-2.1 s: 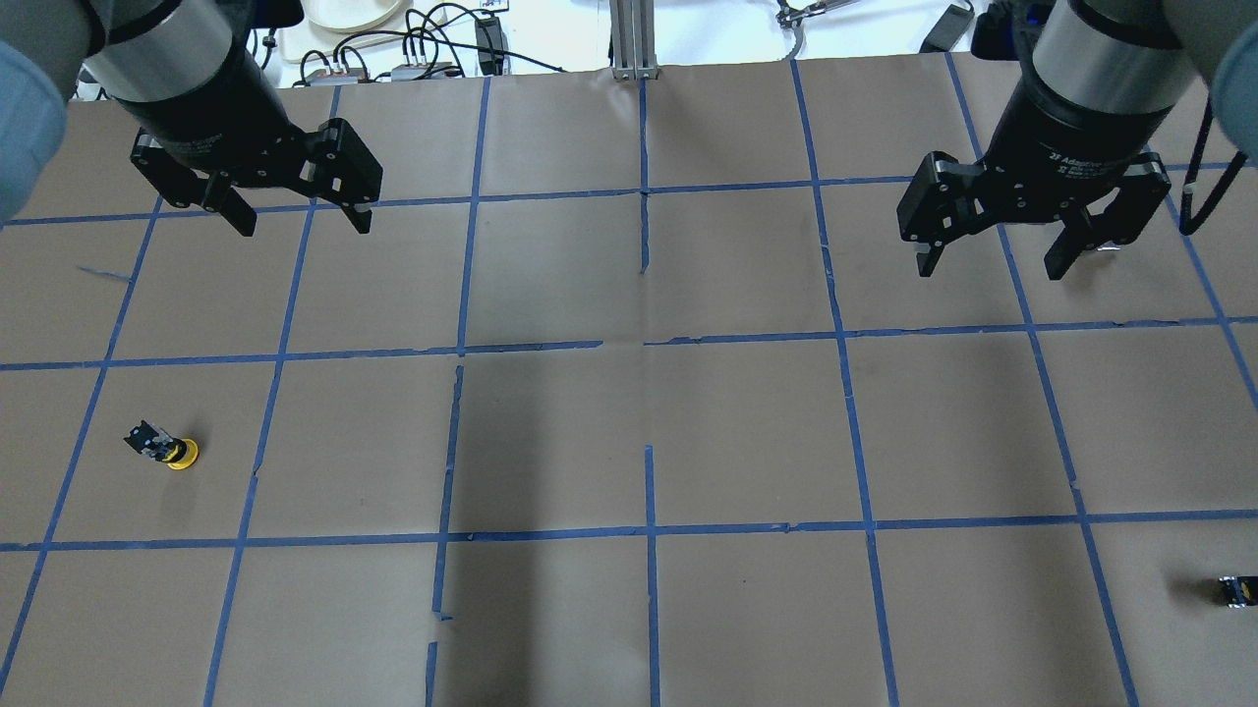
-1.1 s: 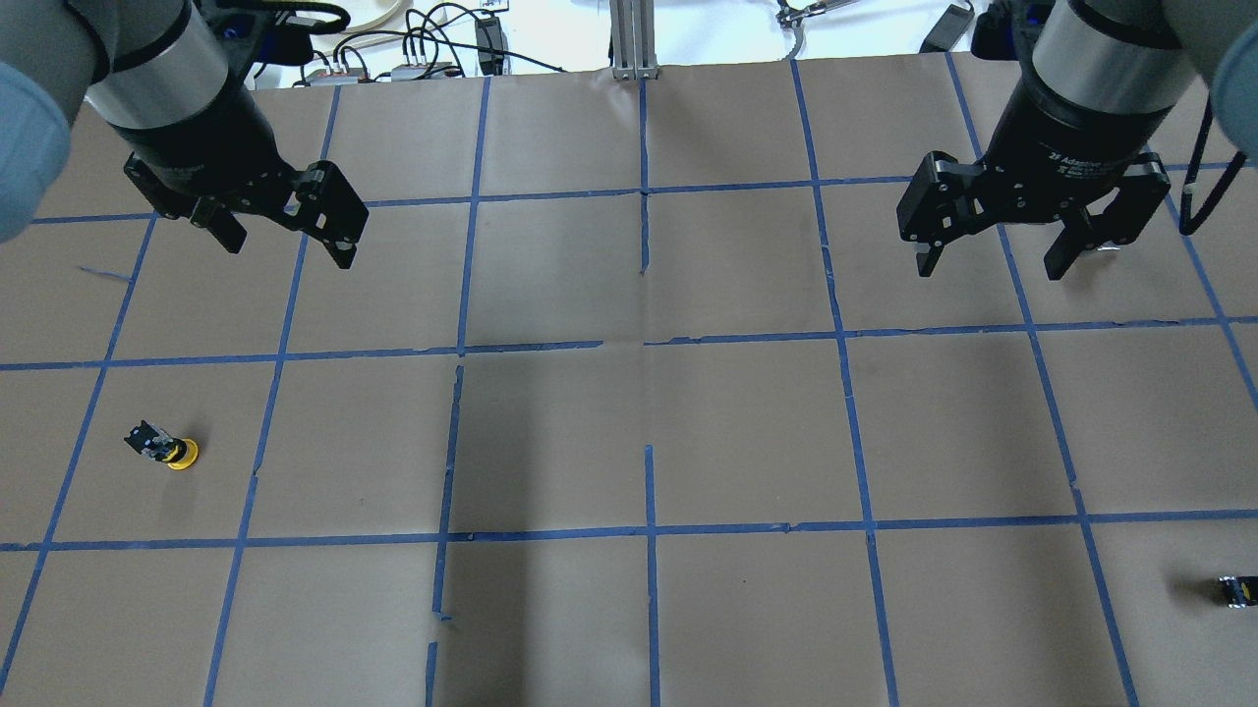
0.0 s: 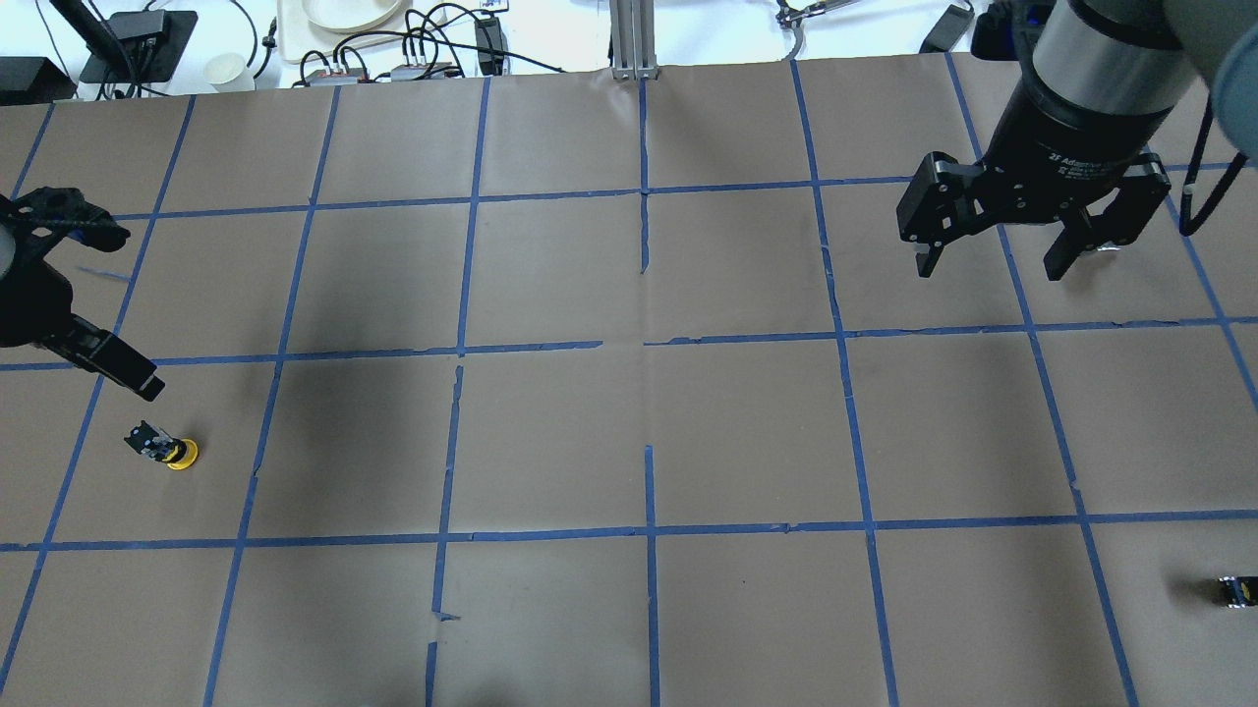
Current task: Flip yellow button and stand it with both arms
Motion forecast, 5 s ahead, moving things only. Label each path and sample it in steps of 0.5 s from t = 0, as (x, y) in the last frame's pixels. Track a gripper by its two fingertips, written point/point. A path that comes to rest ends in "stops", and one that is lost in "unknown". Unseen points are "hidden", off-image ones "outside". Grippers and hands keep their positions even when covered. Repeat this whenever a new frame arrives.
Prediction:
yellow push button: (163, 446) (163, 446) (163, 446) (163, 446) (163, 446) (162, 444) (163, 435) (265, 398) (367, 360) (469, 323) (540, 251)
robot's left gripper: (92, 367)/(156, 398) (109, 398)/(164, 429) (122, 408)/(173, 441) (127, 419)/(177, 453) (133, 432)/(182, 463) (144, 439)/(177, 460) (137, 431)/(162, 444) (168, 410)/(194, 423) (299, 397)/(322, 404) (447, 322)/(471, 316) (571, 251)/(592, 226)
robot's right gripper: (925, 267)/(1042, 271) (923, 267)/(1039, 272) (921, 268)/(1037, 272) (922, 268)/(1038, 273) (922, 269)/(1039, 273) (921, 269)/(1036, 273) (920, 268)/(1035, 272) (920, 239)/(1035, 248) (862, 201)/(957, 250) (790, 146)/(852, 231) (755, 103)/(791, 203)

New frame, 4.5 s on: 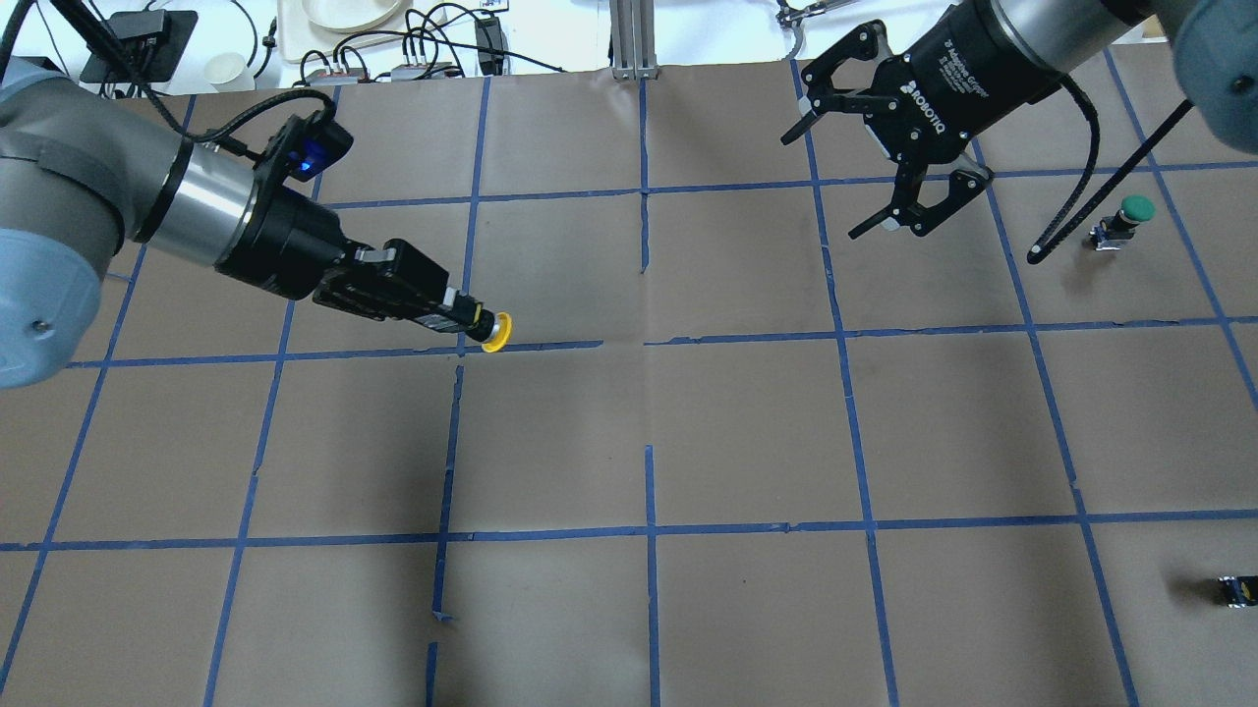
yellow push button: (472, 322) (541, 249) (611, 176) (631, 131) (631, 120) (631, 116) (631, 113) (631, 107) stops
robot's left gripper: (451, 320)/(475, 314) (574, 249)/(594, 223) (618, 185)/(627, 146) (626, 152)/(629, 106) (627, 142)/(629, 95) (626, 140)/(628, 93) (626, 136)/(628, 87) (627, 121)/(626, 70) stops
robot's right gripper: (789, 144)/(850, 230) (755, 102)/(791, 203) (763, 112)/(793, 213) (745, 97)/(775, 210) (707, 78)/(737, 200) (681, 48)/(706, 177) (673, 48)/(695, 175) (671, 69)/(691, 191) (667, 58)/(687, 182) (661, 55)/(677, 171) (647, 73)/(654, 134)

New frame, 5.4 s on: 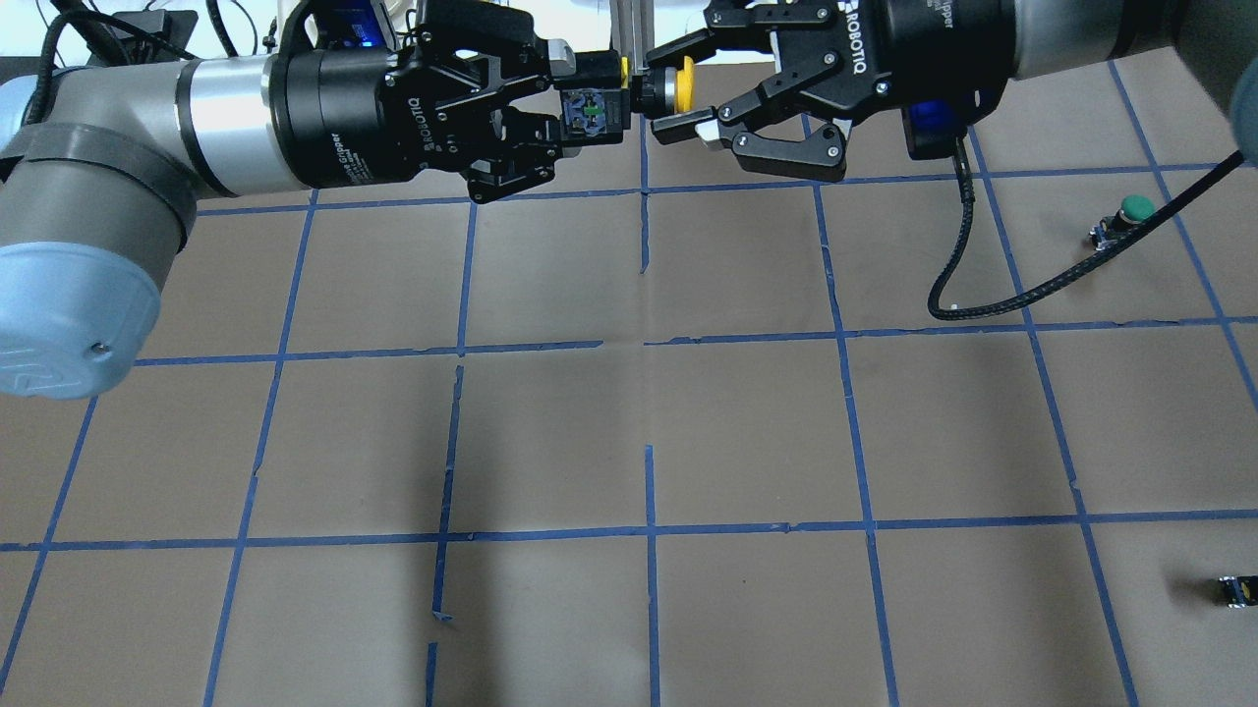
yellow push button: (627, 96) (648, 84) (746, 82) (847, 155) (948, 228) (1031, 279) (1094, 308) (1156, 336) (1164, 354) (1192, 359) (1178, 358)
robot's left gripper: (626, 122)/(625, 65) (609, 143)/(604, 21) (577, 206)/(602, 106) (508, 283)/(563, 217) (425, 324)/(499, 281) (354, 281)/(452, 268) (289, 233)/(393, 233) (271, 221)/(371, 219) stops
robot's right gripper: (645, 66)/(652, 127) (658, 66)/(665, 126) (776, 64)/(781, 118) (888, 165)/(908, 209) (977, 239)/(1012, 265) (1074, 261)/(1113, 280) (1156, 286)/(1197, 302) (1151, 322)/(1186, 342) (1159, 340)/(1191, 361) (1192, 344)/(1222, 367) (1185, 340)/(1211, 365)

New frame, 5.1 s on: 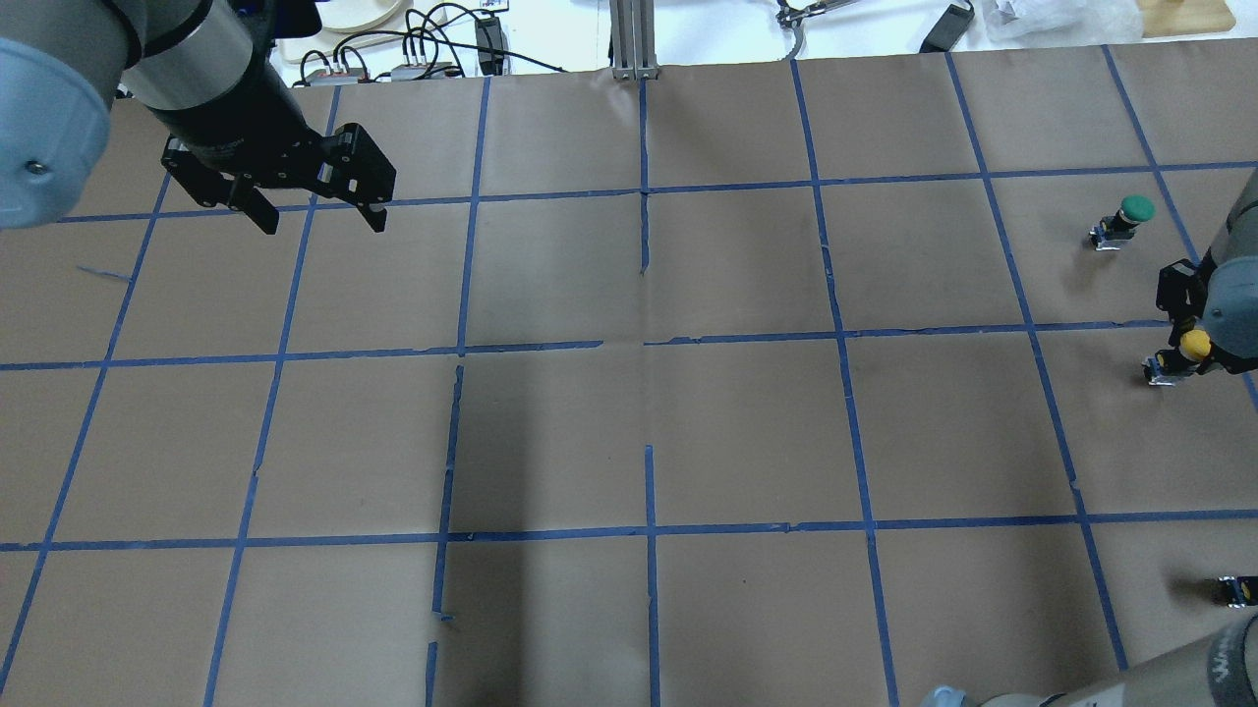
robot's right gripper: (1180, 342)/(1205, 367) (1173, 346)/(1199, 372) (1172, 352)/(1199, 377) (1171, 354)/(1209, 388) (1195, 310)/outside (1152, 248)/(1253, 289) (1001, 219)/(1108, 246) (899, 243)/(1011, 263) (898, 264)/(1008, 266) stops

